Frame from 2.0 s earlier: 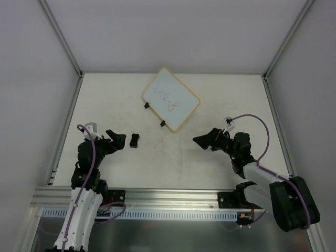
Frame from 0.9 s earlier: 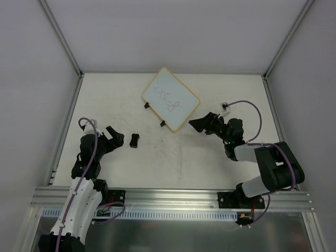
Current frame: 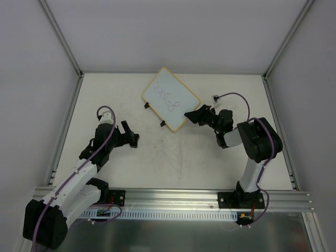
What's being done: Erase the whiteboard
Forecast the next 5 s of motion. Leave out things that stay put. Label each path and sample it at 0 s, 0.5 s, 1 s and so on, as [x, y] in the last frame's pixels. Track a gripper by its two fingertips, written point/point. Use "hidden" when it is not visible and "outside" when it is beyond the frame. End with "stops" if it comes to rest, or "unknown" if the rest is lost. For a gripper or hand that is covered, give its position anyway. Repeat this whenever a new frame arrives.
black eraser: [134, 141] [134, 141] [134, 141] [134, 141] [134, 141] [134, 141] [134, 141] [135, 142] [136, 141] [136, 139] [138, 131]
left gripper: [123, 122]/[135, 138] [129, 112]/[134, 132] [134, 115]/[137, 136] [138, 118]/[140, 138] [141, 120]/[140, 139] [139, 122]/[138, 139] [138, 131]/[137, 139] [139, 133]/[137, 141] [139, 133]/[138, 141] [139, 132]/[138, 139] [141, 123]/[139, 131]
right gripper: [184, 114]/[194, 123] [185, 113]/[194, 121] [185, 113]/[188, 116] stops

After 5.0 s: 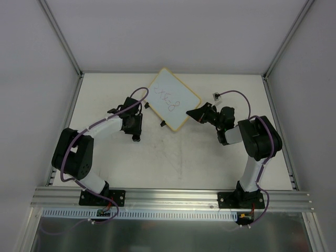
black eraser: [137, 134] [148, 94] [151, 89] [153, 87] [154, 85] [154, 87] [160, 92] [173, 104] [179, 111] [174, 110] [161, 105]
left gripper: [140, 127]/[138, 134] [150, 89]/[148, 97] [152, 84]/[151, 92] [154, 82]/[153, 90] [156, 80]/[154, 89] [156, 83]/[154, 91] [162, 87]/[159, 96] [174, 99]/[171, 107] [180, 107]/[177, 115] [175, 105]/[172, 113] [162, 101]/[160, 108]

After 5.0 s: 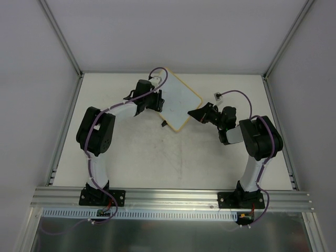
black eraser: [160, 105] [169, 109] [178, 115] [171, 107] [153, 90] [152, 86] [155, 87] [163, 89] [179, 99] [183, 103] [184, 104]
left gripper: [161, 100]/[159, 108] [170, 104]/[168, 112] [179, 110]/[177, 118] [172, 101]/[170, 109] [153, 85]/[152, 93] [152, 81]/[151, 89] [155, 82]/[154, 90] [165, 84]/[162, 91] [180, 94]/[177, 102] [184, 98]/[181, 106] [185, 99]/[182, 106]

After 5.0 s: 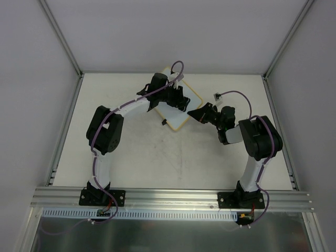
black eraser: [184, 104] [165, 93] [154, 86] [153, 85] [157, 82] [156, 80] [156, 81] [159, 86] [157, 88] [151, 88] [155, 90]
left gripper: [185, 99]/[182, 107] [166, 87]/[163, 95] [154, 81]/[152, 89] [153, 80]/[152, 88] [158, 77]/[156, 85] [158, 75]/[155, 83] [158, 76]/[155, 84] [161, 81]/[158, 89] [159, 83]/[156, 91] [153, 83]/[151, 91] [157, 85]/[154, 93]

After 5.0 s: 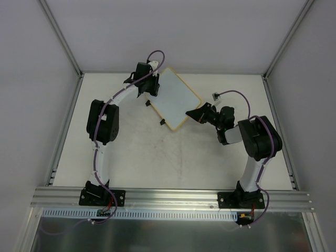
black eraser: [155, 90] [167, 106] [178, 123] [180, 148] [151, 147] [141, 155] stops
left gripper: [157, 85]/[154, 93] [168, 102]/[165, 109] [179, 118]/[176, 126] [182, 142]/[177, 150] [151, 140]/[149, 150] [142, 148]/[140, 156] [145, 133]/[146, 152] [144, 132]/[147, 152] [143, 129]/[147, 148] [133, 127]/[144, 141] [130, 131]/[141, 143]
right gripper: [186, 112]/[188, 115] [186, 113]/[188, 115] [186, 113]/[188, 115] [185, 113]/[187, 116] [184, 113]/[187, 116] [184, 113]/[187, 116] [184, 113]/[187, 116] [182, 113]/[193, 120] [187, 113]/[198, 121] [197, 118]/[208, 131] [203, 137]/[212, 151]

